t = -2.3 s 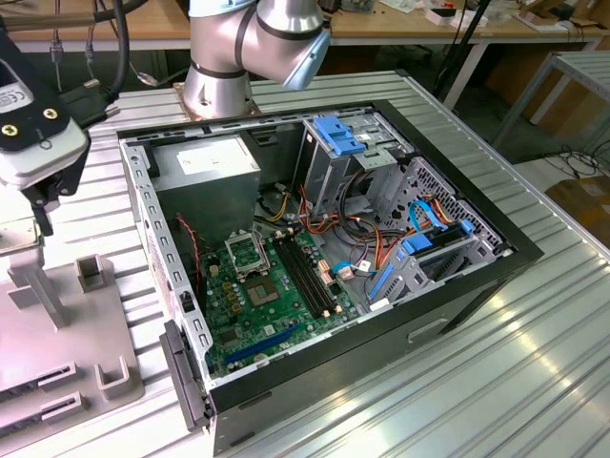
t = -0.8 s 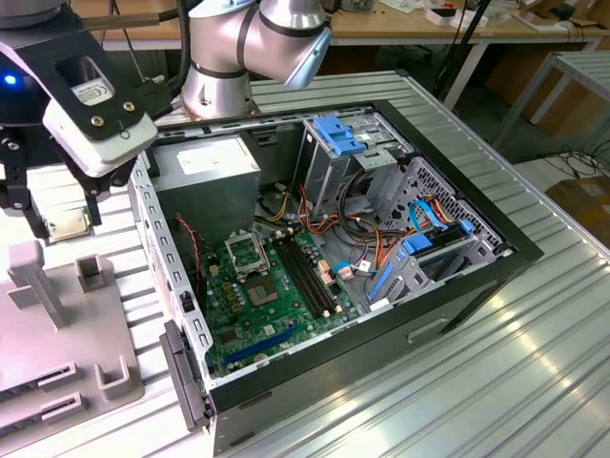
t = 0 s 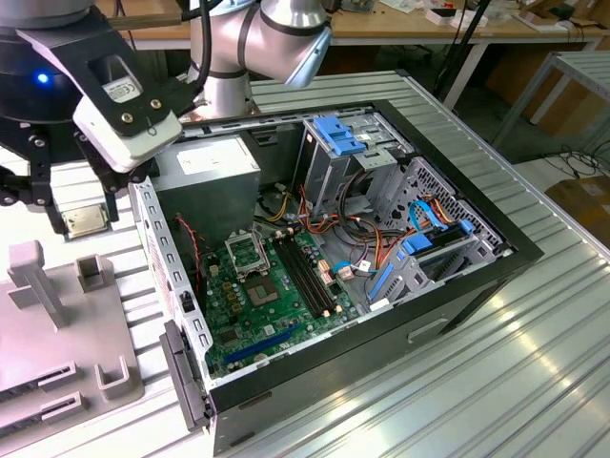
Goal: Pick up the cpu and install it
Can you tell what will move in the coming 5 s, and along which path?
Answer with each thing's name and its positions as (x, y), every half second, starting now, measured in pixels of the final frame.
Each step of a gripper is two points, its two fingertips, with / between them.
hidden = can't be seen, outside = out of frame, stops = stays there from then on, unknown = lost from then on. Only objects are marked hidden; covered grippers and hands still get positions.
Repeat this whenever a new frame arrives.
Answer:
silver square CPU: (85, 220) (99, 218) (113, 215) (128, 212) (142, 209) (156, 206) (171, 203) (184, 201) (196, 198) (209, 195) (224, 192)
gripper: (110, 215)/(64, 224) (123, 212)/(78, 221) (135, 210)/(91, 219) (146, 207)/(104, 216) (161, 204)/(120, 213) (172, 202)/(132, 210) (187, 199)/(148, 207) (202, 196)/(165, 204) (216, 193)/(180, 201) (228, 191)/(193, 198) (241, 188)/(207, 195)

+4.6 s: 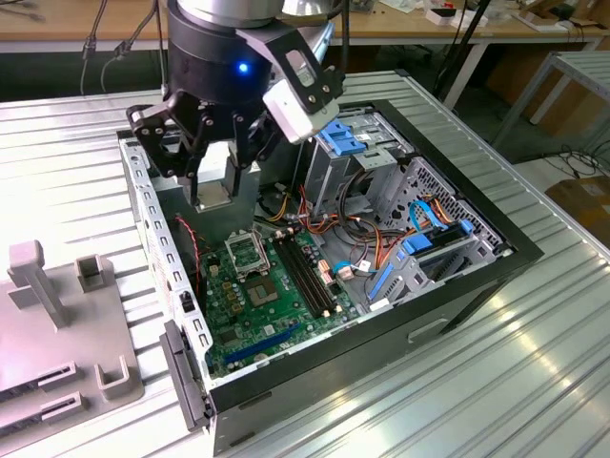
silver square CPU: (212, 195) (227, 192) (239, 189) (246, 188) (254, 187) (258, 187) (260, 187) (260, 187) (261, 188) stops
gripper: (230, 190)/(196, 197) (244, 188)/(210, 194) (256, 185)/(224, 192) (265, 183)/(233, 190) (269, 183)/(238, 189) (272, 182)/(240, 188) (275, 182)/(243, 188) (275, 182)/(244, 188) (275, 183)/(244, 189) stops

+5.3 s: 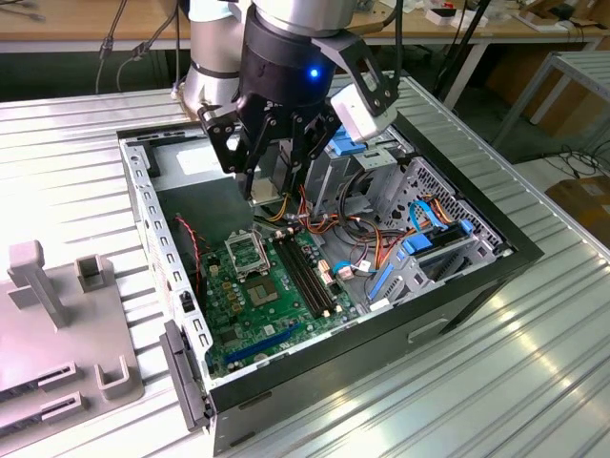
silver square CPU: (264, 192) (264, 194) (265, 196) (265, 197) (264, 198) (264, 199) (263, 200) (262, 207) (261, 214) stops
gripper: (277, 187)/(245, 194) (277, 190)/(246, 197) (277, 192)/(246, 198) (277, 193)/(246, 199) (277, 194)/(246, 201) (276, 196)/(246, 202) (275, 196)/(245, 202) (274, 197)/(244, 203) (274, 200)/(244, 207) (274, 214)/(244, 221) (274, 215)/(244, 222)

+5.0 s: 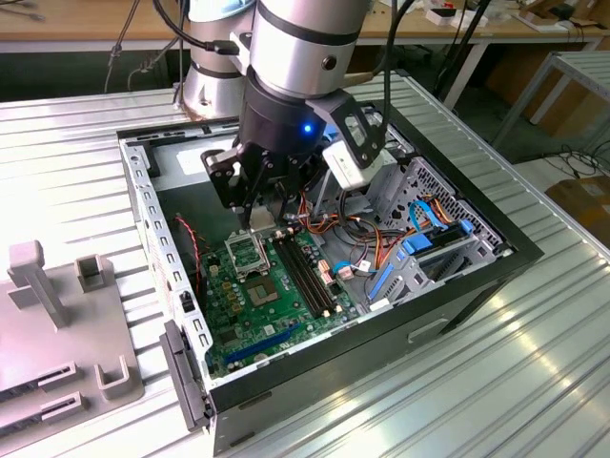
silver square CPU: (261, 219) (261, 220) (261, 222) (261, 223) (261, 224) (261, 225) (261, 226) (261, 227) (261, 228) (263, 231) (264, 234)
gripper: (274, 215)/(244, 222) (273, 216)/(244, 223) (273, 218)/(244, 225) (273, 219)/(244, 226) (273, 220)/(244, 227) (273, 222)/(244, 228) (273, 222)/(244, 229) (273, 223)/(244, 230) (273, 223)/(244, 230) (274, 225)/(245, 232) (276, 229)/(247, 236)

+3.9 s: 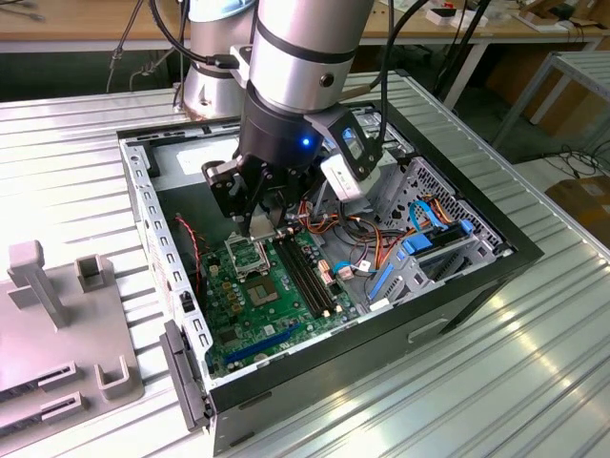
silver square CPU: (261, 227) (262, 230) (263, 233) (265, 236) (266, 239) (266, 239) stops
gripper: (273, 223)/(244, 230) (274, 225)/(245, 232) (275, 228)/(246, 235) (278, 234)/(249, 241) (278, 235)/(249, 242) stops

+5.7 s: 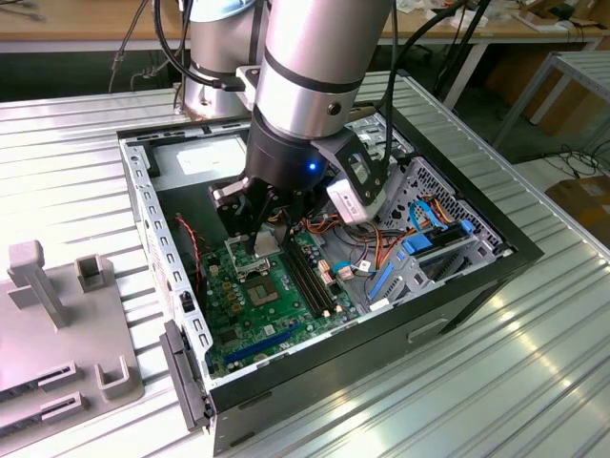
silver square CPU: (265, 244) (266, 246) (267, 249) (267, 253) (268, 258) (268, 262) (269, 266) (269, 270) (268, 274) (267, 277) (266, 280)
gripper: (278, 239)/(249, 247) (278, 240)/(250, 248) (280, 244)/(253, 251) (280, 248)/(253, 256) (280, 253)/(253, 261) (280, 257)/(254, 265) (281, 261)/(255, 268) (281, 265)/(255, 272) (280, 269)/(255, 277) (279, 273)/(254, 280) (278, 276)/(254, 284)

